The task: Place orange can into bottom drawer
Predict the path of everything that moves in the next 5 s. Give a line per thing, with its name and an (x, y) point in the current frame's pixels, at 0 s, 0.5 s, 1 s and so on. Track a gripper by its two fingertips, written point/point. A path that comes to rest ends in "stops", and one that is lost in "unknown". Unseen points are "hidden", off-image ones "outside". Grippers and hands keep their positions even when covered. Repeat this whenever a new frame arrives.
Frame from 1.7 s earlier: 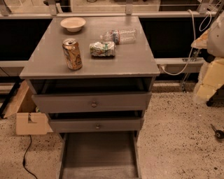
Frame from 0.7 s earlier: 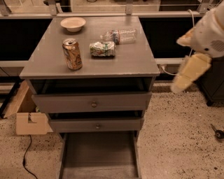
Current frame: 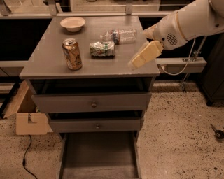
orange can: (72, 55) (72, 55) (72, 55) (72, 55) (72, 55) (72, 55) (72, 55) (72, 55) (71, 56) (72, 56) (83, 60)
robot gripper: (131, 67)/(143, 33) (122, 64)/(134, 30) (106, 62)/(119, 29) (90, 61)/(103, 29) (79, 61)/(92, 30) (73, 60)/(84, 33) (69, 60)/(80, 33) (65, 60)/(75, 35) (64, 59)/(71, 40) (66, 57)/(71, 44) (77, 61)/(82, 47)

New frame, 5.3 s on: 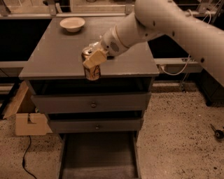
orange can: (91, 64) (94, 74) (93, 90) (90, 109) (86, 128) (82, 140) (83, 142) (86, 147) (88, 150) (89, 152) (89, 152)
robot gripper: (85, 65)/(90, 51) (88, 76)/(93, 62) (87, 92)/(92, 78) (83, 112)/(89, 98) (80, 132)/(85, 118) (77, 144)/(82, 129) (77, 146)/(82, 131) (81, 152)/(85, 138) (84, 155)/(87, 142) (85, 156)/(88, 144) (85, 156)/(88, 144)

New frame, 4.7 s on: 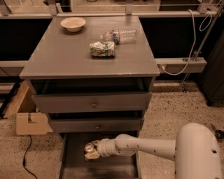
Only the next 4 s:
robot gripper: (85, 156)/(88, 144) (85, 156)/(87, 144) (84, 157)/(87, 145) (84, 158)/(87, 146) (84, 159)/(86, 146) (84, 159)/(87, 146) (84, 159)/(87, 146) (86, 161)/(90, 144) (92, 168)/(98, 139)

